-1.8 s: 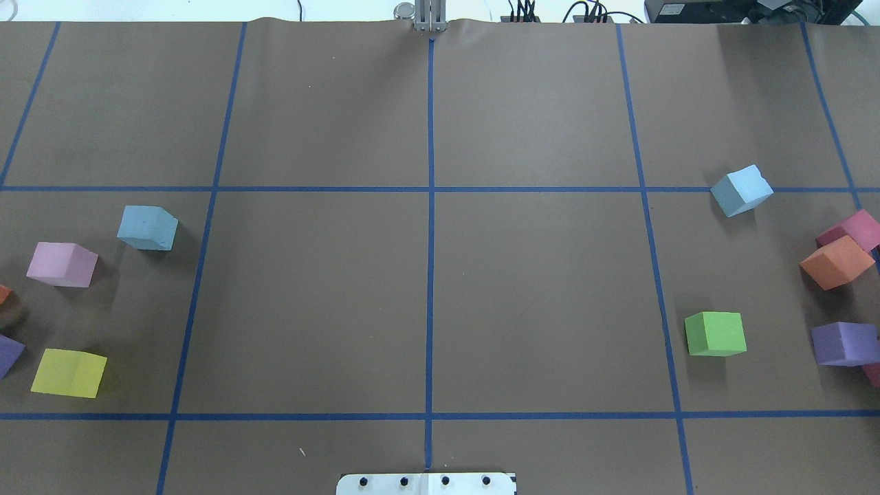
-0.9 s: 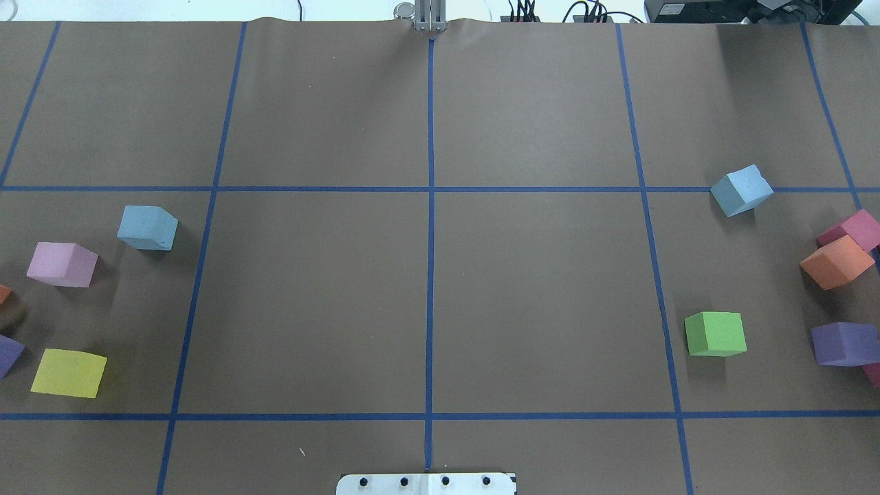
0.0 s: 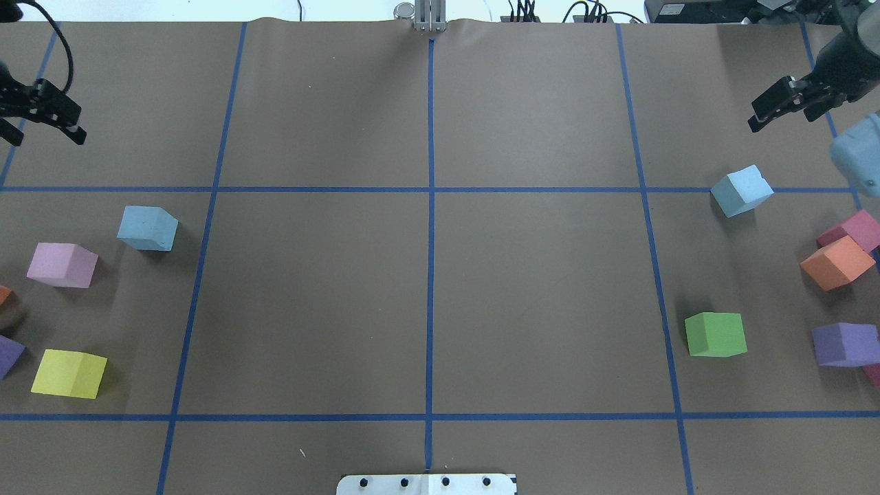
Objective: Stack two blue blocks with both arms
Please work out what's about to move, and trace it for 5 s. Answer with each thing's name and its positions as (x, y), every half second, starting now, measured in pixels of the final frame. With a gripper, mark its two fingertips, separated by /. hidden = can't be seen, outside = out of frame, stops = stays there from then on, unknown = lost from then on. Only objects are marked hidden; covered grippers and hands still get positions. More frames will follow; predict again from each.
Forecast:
light blue block: (147, 228) (147, 228) (147, 228) (147, 228) (149, 230) (152, 231) (155, 232) (157, 232) (159, 232) (161, 224) (166, 203)
light blue block: (741, 191) (741, 191) (741, 191) (741, 191) (741, 191) (741, 191) (741, 191) (741, 191) (742, 192) (719, 191) (651, 186)
robot's left gripper: (21, 140)/(80, 140) (92, 174)/(146, 174) (112, 186)/(163, 188) (113, 198)/(162, 199) (126, 216)/(174, 216) (131, 224)/(179, 225) (138, 227)/(176, 228) (143, 228)/(174, 229) (143, 228)/(173, 229) (144, 224)/(173, 225) (135, 203)/(165, 202)
robot's right gripper: (753, 127)/(805, 116) (727, 142)/(775, 130) (717, 146)/(762, 133) (725, 153)/(770, 140) (729, 156)/(775, 143) (730, 164)/(775, 151) (727, 170)/(771, 156) (714, 179)/(757, 167) (720, 189)/(763, 175) (724, 190)/(751, 181) (684, 177)/(710, 171)

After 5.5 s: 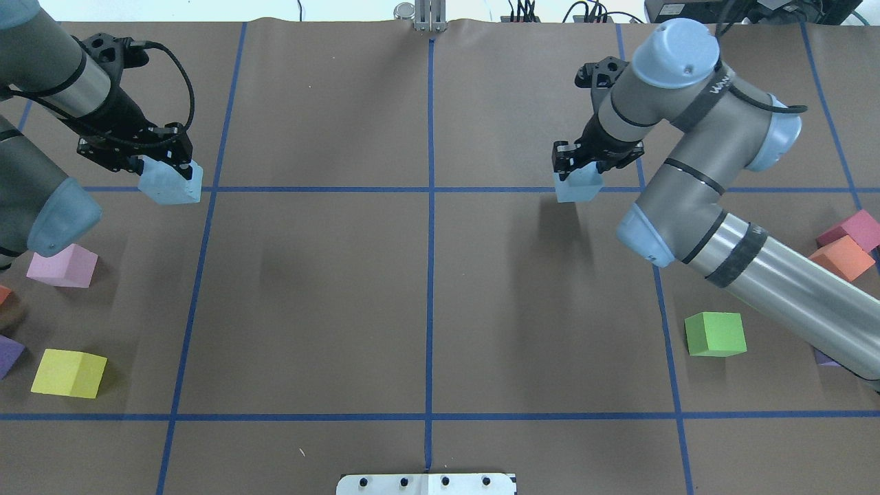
light blue block: (171, 180) (193, 184) (216, 187) (228, 191) (231, 193) (231, 193) (283, 196) (343, 200) (396, 205) (415, 216) (429, 223)
light blue block: (577, 182) (523, 203) (468, 224) (439, 237) (433, 242) stops
robot's left gripper: (156, 177)/(188, 174) (187, 175)/(220, 170) (203, 183)/(236, 178) (213, 188)/(246, 182) (215, 190)/(248, 185) (217, 189)/(249, 184) (261, 180)/(294, 174) (347, 188)/(379, 185) (396, 211)/(427, 210) (411, 221)/(442, 221) (410, 218)/(444, 218)
robot's right gripper: (563, 176)/(592, 174) (484, 199)/(514, 200) (443, 226)/(475, 227) (420, 228)/(451, 229) (418, 237)/(450, 236) (408, 234)/(458, 233) (434, 187)/(485, 188) (528, 138)/(578, 134) (571, 132)/(619, 126) (579, 136)/(626, 129) (580, 136)/(628, 129)

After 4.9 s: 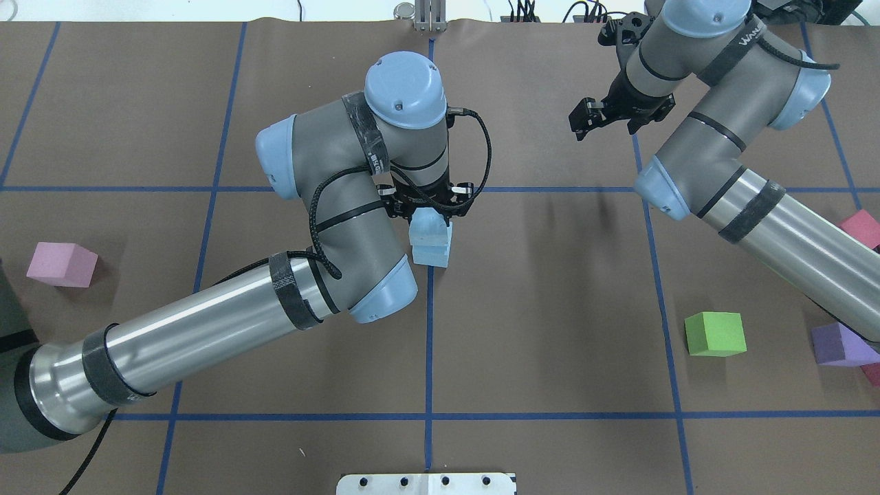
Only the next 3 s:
robot's left gripper: (412, 220)/(443, 220) (400, 215)/(452, 215) (400, 203)/(455, 200) (289, 145)/(346, 145) (38, 103)/(93, 112) outside outside
robot's right gripper: (580, 136)/(628, 129) (582, 135)/(629, 127) (603, 122)/(651, 115) (750, 95)/(802, 91) outside outside outside

